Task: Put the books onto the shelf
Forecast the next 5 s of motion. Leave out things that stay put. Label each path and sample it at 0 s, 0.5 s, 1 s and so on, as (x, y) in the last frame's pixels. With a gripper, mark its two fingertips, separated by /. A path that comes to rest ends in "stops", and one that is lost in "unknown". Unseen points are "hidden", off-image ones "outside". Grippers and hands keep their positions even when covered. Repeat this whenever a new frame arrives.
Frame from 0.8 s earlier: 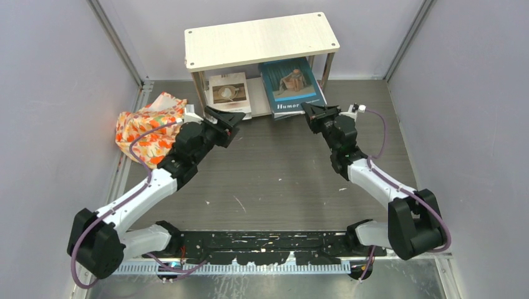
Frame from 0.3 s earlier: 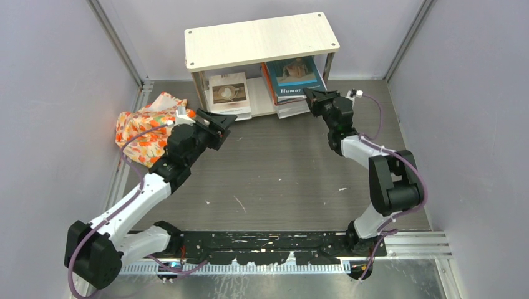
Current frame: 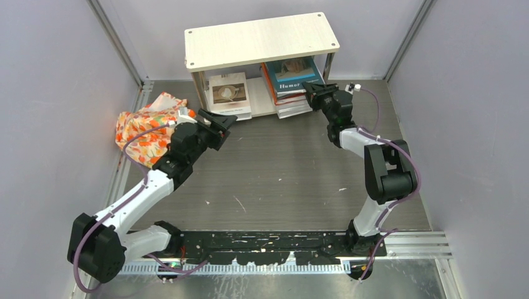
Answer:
robot's right gripper: (304, 83)/(304, 87) (303, 81)/(305, 92) (303, 82)/(307, 93) (303, 77)/(310, 89) (302, 87)/(311, 100) (302, 89)/(312, 101) (310, 88)/(319, 98) (315, 101)/(315, 101) (312, 100)/(312, 101) (310, 97)/(310, 97) (311, 104)/(317, 109)

